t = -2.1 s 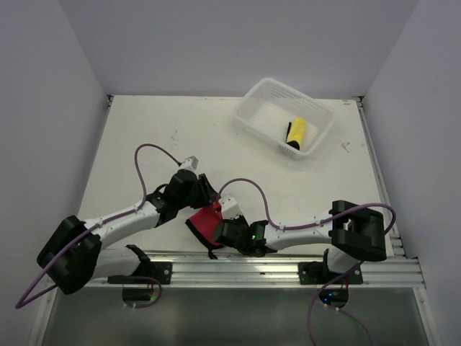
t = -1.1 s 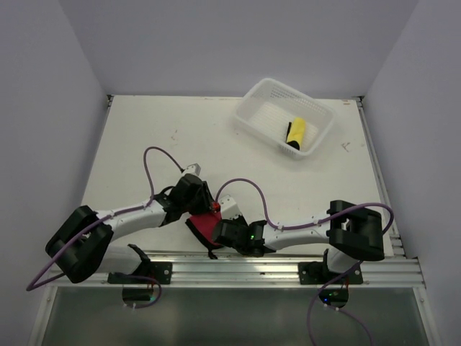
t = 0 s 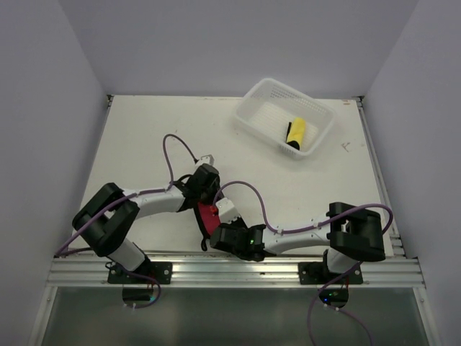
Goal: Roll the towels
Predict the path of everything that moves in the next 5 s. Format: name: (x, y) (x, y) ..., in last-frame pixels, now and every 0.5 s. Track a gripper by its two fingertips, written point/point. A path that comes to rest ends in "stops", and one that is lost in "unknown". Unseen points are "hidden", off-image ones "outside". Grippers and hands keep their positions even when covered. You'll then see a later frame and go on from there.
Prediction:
robot's left gripper: (217, 197)/(222, 197) (226, 194)/(226, 194) (226, 193)/(226, 193) (222, 195)/(222, 195) (222, 196)/(222, 196) (223, 197)/(223, 197) (223, 198)/(223, 198) (221, 200)/(221, 200) (215, 202)/(221, 201) (209, 202)/(219, 200) (212, 194)/(222, 192)
robot's right gripper: (233, 227)/(233, 227) (236, 225)/(236, 225) (231, 227)/(231, 227) (227, 232)/(227, 232) (228, 236)/(228, 236) (228, 237)/(228, 237) (227, 236)/(227, 235) stops

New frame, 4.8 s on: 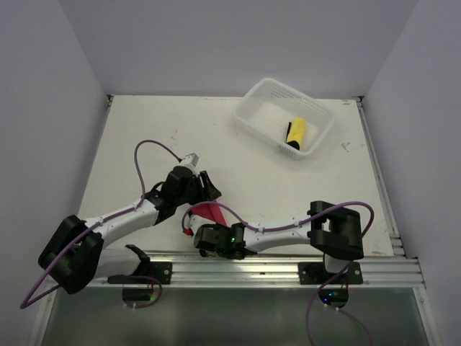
robot's left gripper: (209, 195)/(220, 193) (215, 207)/(224, 205) (216, 213)/(224, 211) (215, 213)/(224, 211) (216, 213)/(224, 211) (216, 213)/(224, 211) (215, 214)/(222, 212) (213, 201)/(223, 198) (213, 189)/(223, 186) (214, 194)/(223, 191) (210, 208)/(219, 204)
robot's right gripper: (225, 234)/(225, 234) (225, 234)/(225, 234) (225, 237)/(228, 231) (230, 224)/(238, 216) (231, 218)/(239, 217) (226, 228)/(233, 227) (224, 232)/(224, 232) (233, 225)/(233, 225) (235, 223)/(235, 223) (227, 228)/(227, 228) (223, 230)/(223, 230)

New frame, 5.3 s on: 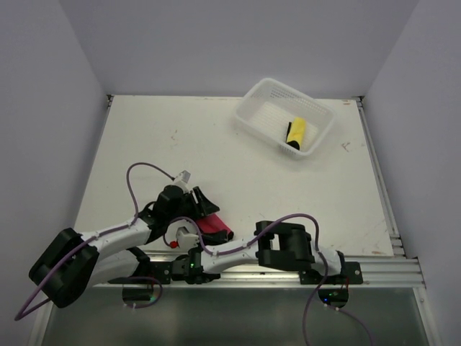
robot's left gripper: (209, 211)/(218, 208) (208, 211)/(217, 208) (209, 210)/(218, 207) (209, 210)/(218, 207) (209, 210)/(217, 207) (209, 210)/(218, 207) (208, 201)/(218, 197) (207, 208)/(216, 205) (204, 216)/(213, 213) (207, 214)/(215, 210) (207, 213)/(214, 210)
robot's right gripper: (224, 231)/(224, 230) (225, 232)/(229, 225) (238, 234)/(244, 226) (230, 217)/(239, 214) (224, 234)/(231, 232) (226, 234)/(226, 234) (226, 232)/(227, 232) (220, 235)/(220, 235) (221, 236)/(221, 236) (219, 238)/(226, 230) (229, 222)/(232, 221)

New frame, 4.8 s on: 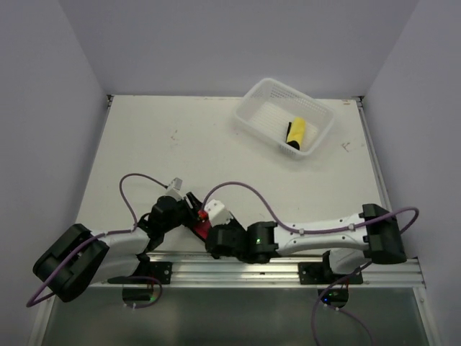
robot's left gripper: (207, 214)/(214, 210) (207, 214)/(214, 210) (207, 213)/(214, 210) (200, 215)/(209, 211) (200, 206)/(209, 203) (205, 218)/(213, 214) stops
robot's right gripper: (224, 236)/(231, 229) (217, 233)/(221, 231) (210, 239)/(216, 235) (215, 236)/(215, 236) (223, 233)/(223, 233) (224, 233)/(224, 233) (224, 228)/(231, 223) (229, 225)/(238, 223) (222, 233)/(230, 232) (225, 228)/(233, 228) (224, 227)/(232, 228)

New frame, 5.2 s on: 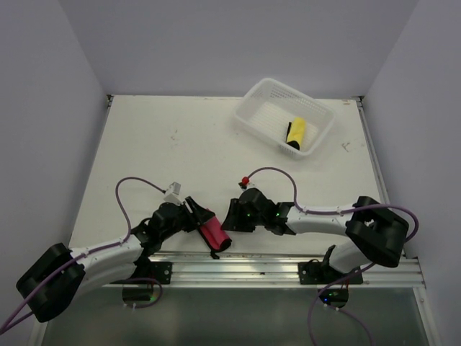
robot's left gripper: (205, 218)/(214, 214) (206, 218)/(214, 214) (206, 217)/(214, 214) (205, 218)/(214, 214) (205, 216)/(215, 213) (204, 212)/(215, 209) (205, 208)/(215, 205) (206, 220)/(215, 217) stops
robot's right gripper: (222, 227)/(230, 228) (216, 235)/(224, 235) (218, 235)/(218, 235) (220, 232)/(220, 232) (226, 232)/(226, 232) (222, 236)/(222, 236) (218, 237)/(218, 237) (218, 237)/(218, 237) (217, 238)/(219, 236) (220, 228)/(231, 220) (211, 235)/(222, 228)

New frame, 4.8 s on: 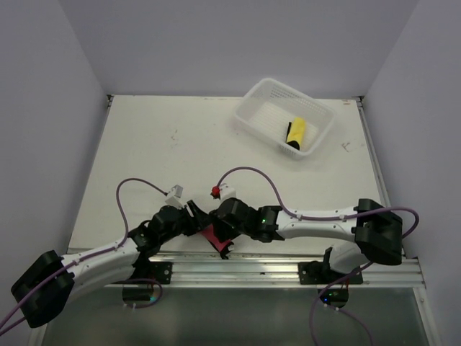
red towel with black trim: (217, 234) (216, 234) (215, 234) (213, 234) (213, 230) (221, 195) (234, 98) (261, 103) (270, 116) (272, 119) (275, 122)
robot's left gripper: (206, 222)/(214, 218) (206, 222)/(214, 218) (205, 223)/(214, 219) (206, 218)/(215, 214) (197, 196)/(207, 192) (174, 139)/(187, 135) (165, 147)/(180, 144) (164, 152)/(179, 150) (168, 156)/(183, 154) stops
robot's right gripper: (215, 233)/(226, 227) (214, 239)/(225, 232) (213, 243)/(223, 236) (212, 243)/(221, 237) (214, 239)/(217, 237) (227, 214)/(230, 212) (231, 107)/(235, 107) (259, 107)/(262, 108) (268, 120)/(270, 122) (267, 126)/(276, 130) (264, 121)/(283, 129)

